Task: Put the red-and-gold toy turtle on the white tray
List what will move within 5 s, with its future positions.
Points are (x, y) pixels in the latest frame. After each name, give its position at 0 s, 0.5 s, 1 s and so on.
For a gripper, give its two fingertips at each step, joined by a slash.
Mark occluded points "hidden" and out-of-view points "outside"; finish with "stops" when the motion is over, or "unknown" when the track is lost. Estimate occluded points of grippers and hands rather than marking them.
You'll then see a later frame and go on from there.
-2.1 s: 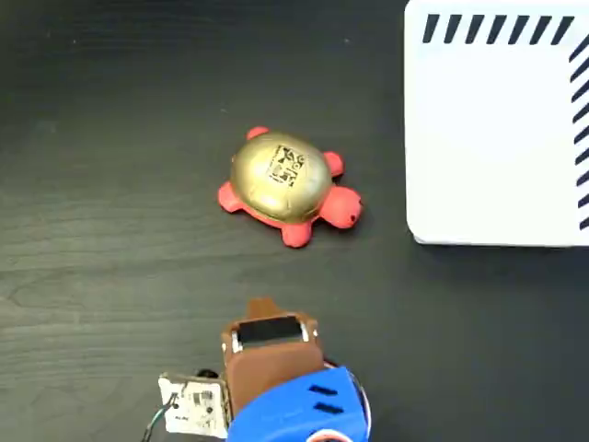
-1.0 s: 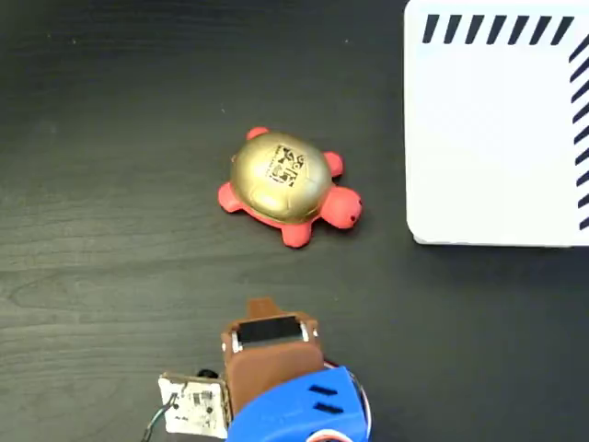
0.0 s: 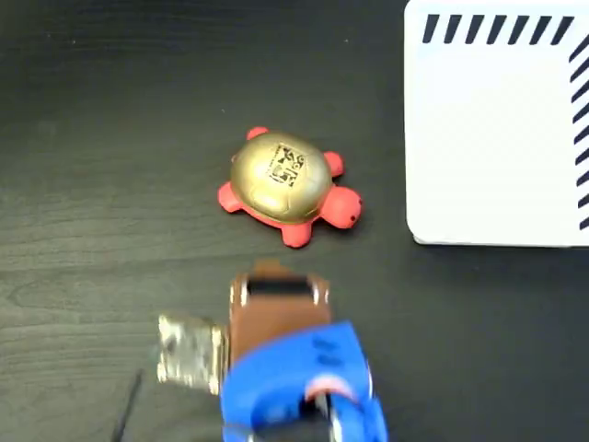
red-and-gold toy turtle: (288, 186) (288, 186) (288, 186) (288, 186) (288, 186) (288, 186) (288, 186) (286, 189) (281, 197) (278, 201) (281, 169)
robot gripper: (260, 264)/(274, 262) (254, 220)/(271, 219) (248, 183)/(271, 183) (241, 188)/(286, 192) (230, 190)/(294, 197) (215, 190)/(297, 198) (213, 193)/(300, 199) (217, 194)/(301, 199) (220, 193)/(300, 199) (236, 191)/(301, 200) (236, 160)/(306, 170)

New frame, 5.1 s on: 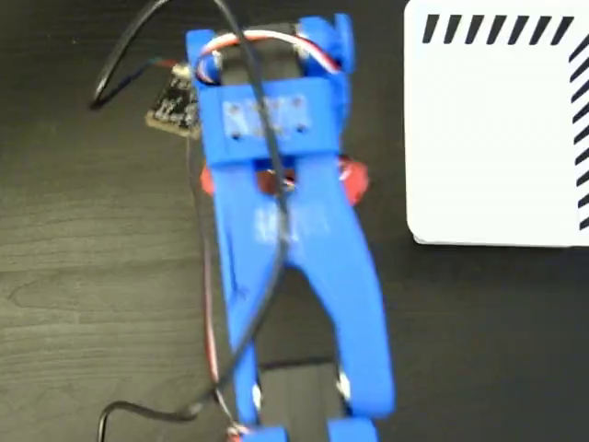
red-and-gold toy turtle: (282, 165) (341, 148) (478, 125) (520, 115) (523, 117) (523, 120) (516, 121) (509, 122) stops
robot gripper: (236, 156)/(306, 166) (294, 135)/(367, 151) (434, 107)/(504, 133) (479, 94)/(543, 125) (480, 96)/(545, 128) (481, 96)/(546, 128) (478, 89)/(542, 118) (475, 82)/(538, 109) (430, 119)/(483, 139) (349, 195)/(383, 204) (267, 270)/(283, 268)

